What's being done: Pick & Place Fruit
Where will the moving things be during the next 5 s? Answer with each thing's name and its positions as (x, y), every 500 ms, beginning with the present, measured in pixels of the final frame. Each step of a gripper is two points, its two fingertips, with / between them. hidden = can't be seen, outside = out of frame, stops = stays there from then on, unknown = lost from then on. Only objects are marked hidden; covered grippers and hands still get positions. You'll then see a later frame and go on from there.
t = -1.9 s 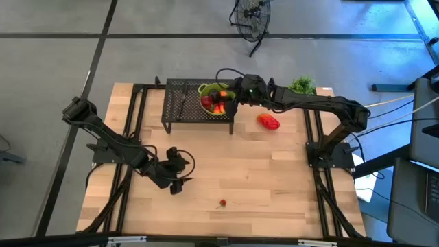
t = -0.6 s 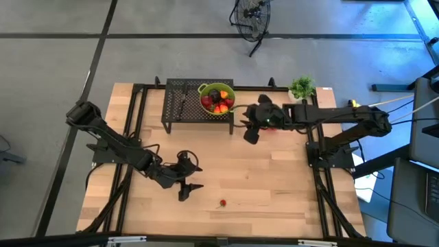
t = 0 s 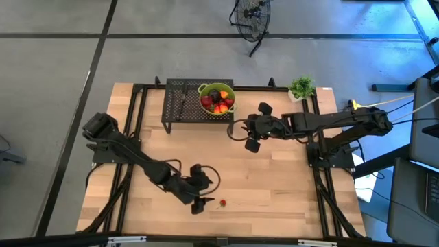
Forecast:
robot's left gripper: (213, 183)/(214, 198) (214, 191)/(217, 206) (212, 198)/(215, 212) (218, 202)/(219, 217) (222, 201)/(221, 216) (226, 195)/(225, 210) (226, 195)/(225, 209) (226, 196)/(225, 208) (226, 201)/(225, 209) (225, 205)/(225, 209) (225, 205)/(224, 210)

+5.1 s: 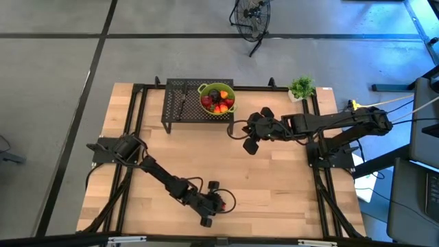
small red strawberry: (223, 205) (223, 200) (224, 179) (222, 149) (217, 117) (212, 93) (212, 90) (209, 103) stops
robot's left gripper: (225, 206)/(224, 210) (227, 203)/(226, 207) (228, 179)/(228, 183) (227, 150)/(227, 155) (222, 114)/(223, 118) (217, 91)/(218, 95) (214, 88)/(215, 92) (214, 87)/(216, 93) (213, 83)/(216, 93) (206, 77)/(210, 87) (199, 85)/(202, 96)
robot's right gripper: (243, 129)/(243, 128) (247, 125)/(247, 125) (256, 122)/(257, 121) (263, 120)/(264, 119) (271, 116)/(271, 116) (274, 117)/(274, 117) (275, 118)/(276, 118) (273, 116)/(274, 116) (275, 110)/(276, 110) (277, 106)/(279, 105) (274, 108)/(284, 99)

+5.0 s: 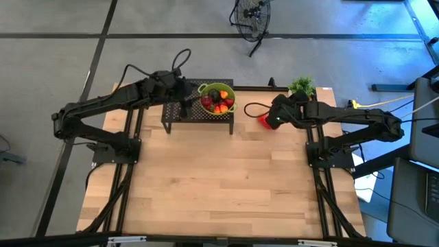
robot's left gripper: (199, 85)/(202, 96) (199, 101)/(201, 111) (193, 114)/(196, 124) (191, 128)/(195, 138) (192, 140)/(196, 149) stops
robot's right gripper: (274, 108)/(284, 99) (272, 113)/(284, 101) (270, 119)/(280, 107) (270, 118)/(280, 107) (269, 122)/(278, 110) (268, 128)/(275, 115) (267, 125)/(274, 113) (268, 128)/(275, 116) stops

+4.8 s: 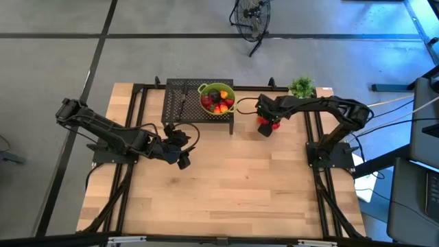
large red pepper: (268, 122) (269, 122) (271, 123) (271, 128) (261, 132) (248, 129) (243, 122) (233, 110) (223, 98) (219, 93) (219, 93)
robot's right gripper: (264, 128)/(271, 117) (266, 126)/(272, 118) (267, 128)/(272, 120) (269, 132)/(275, 124) (256, 141)/(261, 133) (242, 136)/(245, 127) (238, 130)/(240, 119) (225, 115)/(229, 102) (216, 99)/(221, 88) stops

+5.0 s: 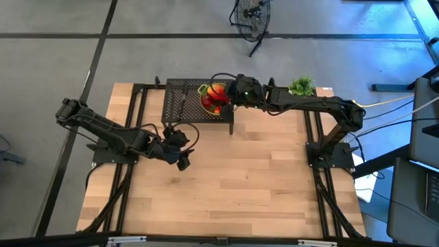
robot's left gripper: (190, 141)/(194, 150) (190, 141)/(194, 150) (190, 141)/(194, 150) (190, 141)/(194, 150) (190, 141)/(194, 150) (190, 141)/(194, 149) (187, 136)/(189, 145) (180, 120)/(181, 125) (178, 123)/(178, 124) (175, 129)/(175, 129) (172, 130)/(172, 130)
robot's right gripper: (215, 100)/(221, 89) (215, 101)/(221, 89) (215, 100)/(222, 87) (216, 100)/(224, 84) (228, 101)/(235, 84) (237, 110)/(243, 93) (254, 119)/(259, 101) (267, 124)/(272, 106) (271, 126)/(275, 109) (275, 124)/(280, 108) (275, 123)/(281, 106)

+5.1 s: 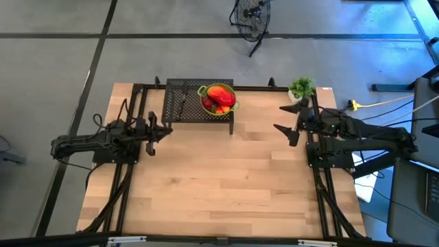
robot's right gripper: (274, 124)/(280, 108) (278, 123)/(285, 109) (281, 127)/(286, 113) (277, 130)/(282, 116) (275, 142)/(276, 126) stops

